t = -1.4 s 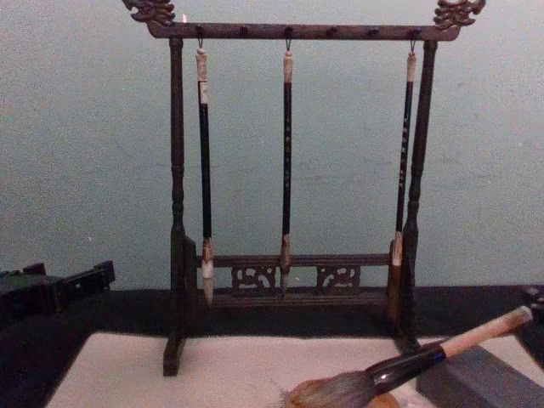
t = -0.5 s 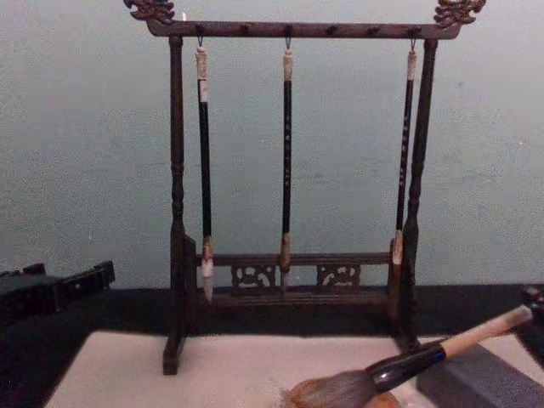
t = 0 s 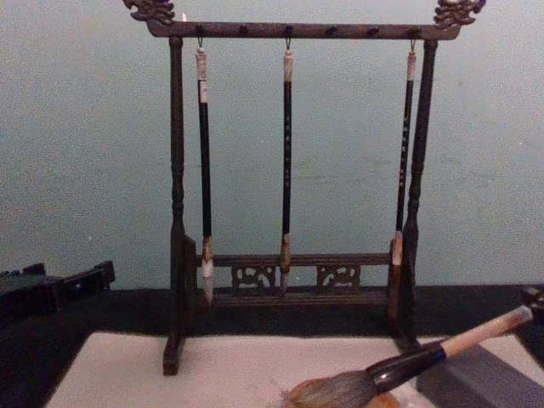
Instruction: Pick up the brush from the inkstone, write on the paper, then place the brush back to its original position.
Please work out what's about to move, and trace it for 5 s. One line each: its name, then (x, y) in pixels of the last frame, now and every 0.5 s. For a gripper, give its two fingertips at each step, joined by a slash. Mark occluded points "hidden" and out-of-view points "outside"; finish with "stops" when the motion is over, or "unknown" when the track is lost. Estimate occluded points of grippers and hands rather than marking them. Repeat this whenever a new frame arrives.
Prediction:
right gripper: (534, 314)/(524, 296) (538, 319)/(531, 298) (542, 324)/(537, 301) outside outside (523, 331)/(536, 306) (517, 331)/(521, 304) (519, 329)/(510, 303) (521, 328)/(505, 305) (515, 334)/(513, 311) (515, 333)/(517, 312)

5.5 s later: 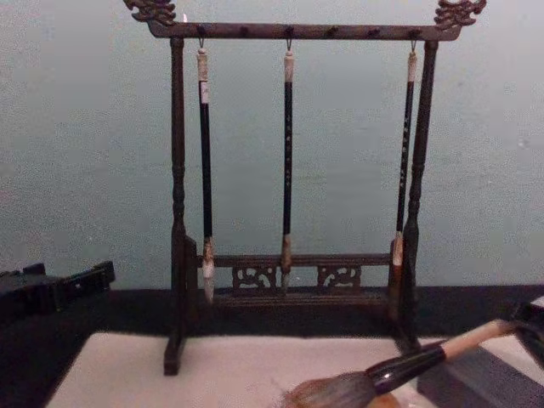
large calligraphy brush: (411, 362) (417, 349) (414, 338) (410, 326) (406, 319) (411, 287) (364, 326) (316, 365) (314, 389) (342, 403) (399, 395)
right gripper: (516, 333)/(518, 312) (499, 283)/(505, 277) (482, 260)/(494, 258) (466, 244)/(484, 243) (462, 231)/(480, 231) (468, 196)/(487, 197) (414, 228)/(433, 220) (359, 260)/(378, 243) (356, 289)/(375, 269) (388, 317)/(406, 297) (451, 306)/(468, 287)

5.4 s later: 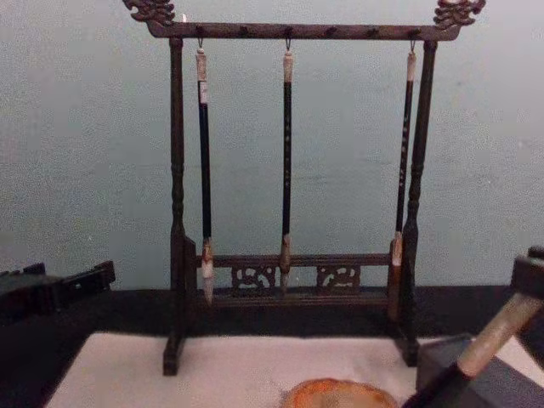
large calligraphy brush: (459, 377) (399, 374) (359, 406) (400, 406) (462, 406) (486, 373) (457, 277) (437, 291) (441, 320) (445, 336) (447, 340)
right gripper: (518, 277)/(535, 258) (462, 266)/(480, 248) (417, 315)/(434, 295) (466, 344)/(483, 326) (542, 339)/(542, 322) outside (542, 189)/(542, 185) (515, 209)/(528, 208) (514, 242)/(528, 242) (518, 260)/(532, 260) (520, 267)/(535, 266)

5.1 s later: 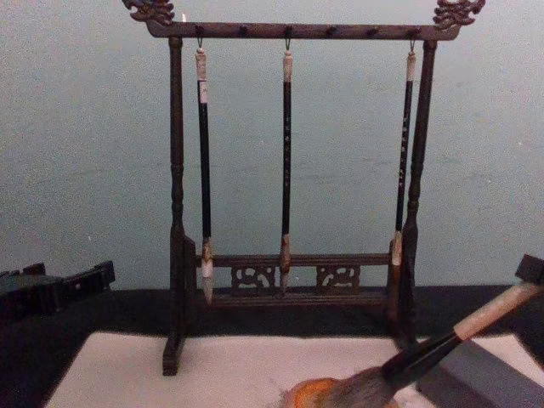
large calligraphy brush: (447, 341) (446, 340) (447, 343) (447, 349) (446, 350) (445, 351) (457, 353) (468, 358) (456, 379) (452, 383) (452, 383)
right gripper: (521, 268)/(536, 267) (520, 268)/(534, 267) (521, 273)/(535, 272) (522, 282)/(536, 280) (523, 286)/(536, 285) (535, 292)/(521, 284) (542, 304)/(517, 282) (542, 320)/(531, 288) outside outside outside

